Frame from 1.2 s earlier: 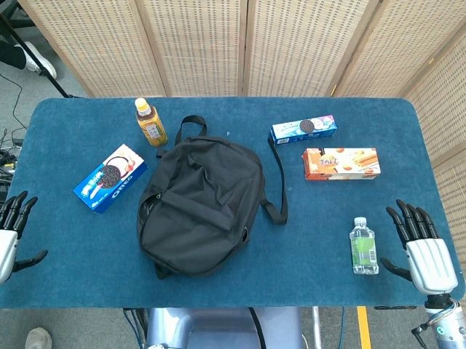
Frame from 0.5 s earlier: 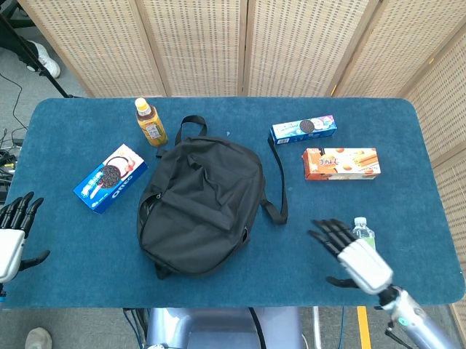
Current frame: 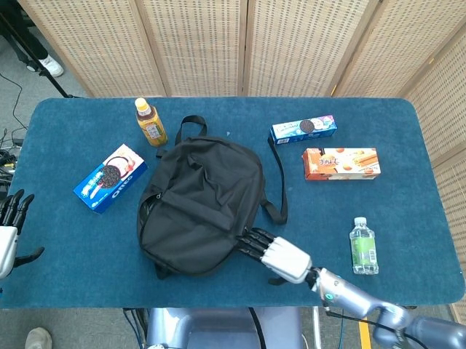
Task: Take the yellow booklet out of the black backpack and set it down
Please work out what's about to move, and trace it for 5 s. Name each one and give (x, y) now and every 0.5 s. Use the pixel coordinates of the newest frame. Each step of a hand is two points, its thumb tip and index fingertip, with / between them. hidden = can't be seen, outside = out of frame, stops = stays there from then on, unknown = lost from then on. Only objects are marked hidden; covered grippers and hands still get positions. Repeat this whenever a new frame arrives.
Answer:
yellow and white booklet: hidden hidden hidden hidden (203, 229) (203, 226) (203, 225) (204, 224) (204, 223) (204, 221) (201, 218)
left robot hand: (44, 249)/(34, 195) (37, 247)/(23, 194) (36, 246)/(22, 193) (38, 246)/(25, 193) (58, 251)/(55, 199) (101, 258)/(115, 212) (156, 254)/(182, 216) (198, 249)/(217, 222) (208, 249)/(227, 223) (211, 243)/(230, 221) (210, 234)/(226, 220)
right robot hand: (269, 281)/(234, 248) (234, 264)/(202, 237) (221, 252)/(208, 237) (226, 238)/(221, 230) (237, 221)/(228, 211) (244, 206)/(235, 196) (249, 203)/(240, 194) (255, 202)/(245, 193) (259, 201)/(250, 193) (262, 200)/(253, 192) (265, 198)/(255, 191)

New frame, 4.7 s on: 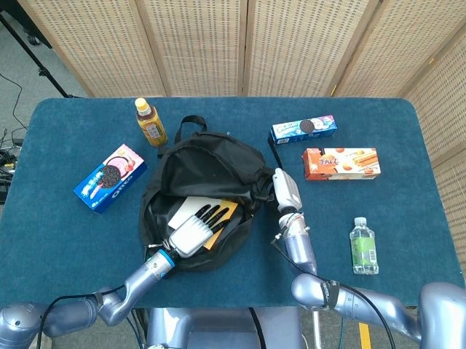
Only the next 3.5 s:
yellow and white booklet: (203, 220) (199, 216) (166, 199) (109, 159) (73, 155) (78, 175) (73, 181) (69, 181)
left robot hand: (211, 240)/(229, 220) (209, 230)/(224, 220) (171, 209)/(187, 195) (96, 167)/(114, 154) (63, 161)/(76, 148) (83, 195)/(97, 155) (78, 205)/(80, 153) (57, 222)/(46, 167)
right robot hand: (264, 199)/(254, 191) (266, 198)/(256, 190) (270, 195)/(261, 188) (271, 194)/(262, 186) (273, 196)/(264, 188) (271, 203)/(261, 194) (268, 205)/(256, 187) (315, 206)/(300, 174)

